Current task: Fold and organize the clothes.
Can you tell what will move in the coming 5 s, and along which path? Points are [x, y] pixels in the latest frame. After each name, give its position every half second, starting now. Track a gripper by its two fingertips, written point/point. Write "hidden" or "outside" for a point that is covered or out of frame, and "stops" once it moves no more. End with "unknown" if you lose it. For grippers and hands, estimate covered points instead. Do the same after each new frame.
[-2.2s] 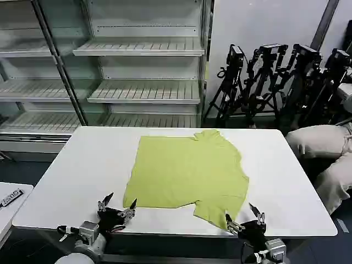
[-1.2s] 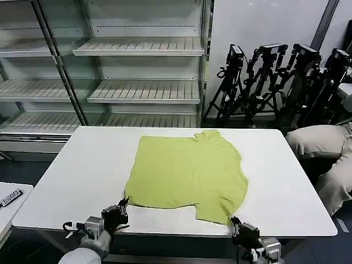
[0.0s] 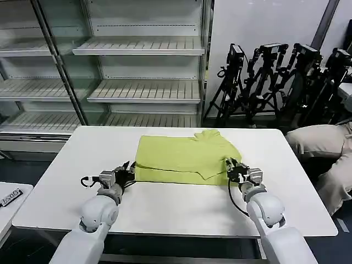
lime green T-shirt: [189, 160] [189, 160] [190, 161] [188, 173] [185, 187] [184, 190] [184, 190] [184, 190] [183, 189] [181, 189] [178, 193]
robot's left gripper: [124, 160]/[141, 161] [135, 169]/[135, 169] [137, 175]/[137, 175] [129, 189]/[129, 189] [104, 205]/[125, 208] [111, 178]/[132, 182] [121, 157]/[138, 161] [129, 154]/[130, 154] [132, 156]/[132, 156] [131, 154]/[131, 154] [126, 165]/[126, 165]
robot's right gripper: [221, 160]/[238, 156] [237, 172]/[237, 172] [237, 181]/[237, 181] [235, 195]/[235, 195] [227, 208]/[247, 203] [223, 169]/[242, 165] [215, 145]/[232, 143] [215, 147]/[215, 147] [211, 149]/[211, 149] [210, 149]/[210, 149] [217, 159]/[217, 159]

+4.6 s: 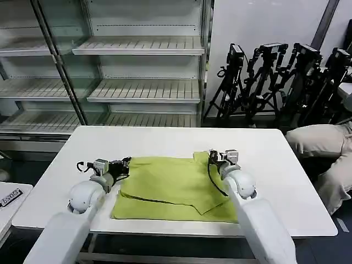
lime green T-shirt: [180, 189] [178, 195] [178, 198] [178, 199] [179, 199] [173, 199] [146, 197] [161, 197] [169, 198] stops
robot's left gripper: [130, 155]/[131, 155] [126, 169]/[126, 169] [114, 173]/[132, 177] [116, 177]/[134, 181] [126, 189]/[126, 189] [125, 191]/[125, 191] [91, 177]/[91, 177] [126, 170]/[126, 170] [167, 178]/[167, 178] [174, 172]/[194, 181] [150, 169]/[171, 175]
robot's right gripper: [211, 149]/[211, 149] [218, 162]/[218, 162] [214, 174]/[232, 169] [218, 178]/[237, 173] [219, 182]/[239, 177] [221, 183]/[241, 178] [222, 181]/[242, 176] [229, 179]/[250, 174] [232, 178]/[253, 173] stops

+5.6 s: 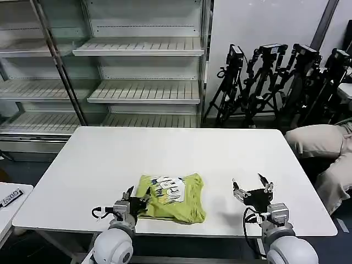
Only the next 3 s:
lime green T-shirt: [171, 198] [133, 192] [95, 185] [115, 186] [136, 186] [155, 188] [167, 190]
robot's left gripper: [142, 186]/[142, 186] [141, 190]/[142, 190] [92, 177]/[92, 177] [81, 154]/[81, 154] [151, 179]/[152, 179] [159, 168]/[179, 166] [160, 153]/[180, 151]
robot's right gripper: [235, 177]/[256, 173] [234, 177]/[255, 173] [234, 176]/[255, 171] [236, 176]/[257, 171] [235, 173]/[257, 169] [236, 162]/[258, 157] [234, 155]/[254, 151]

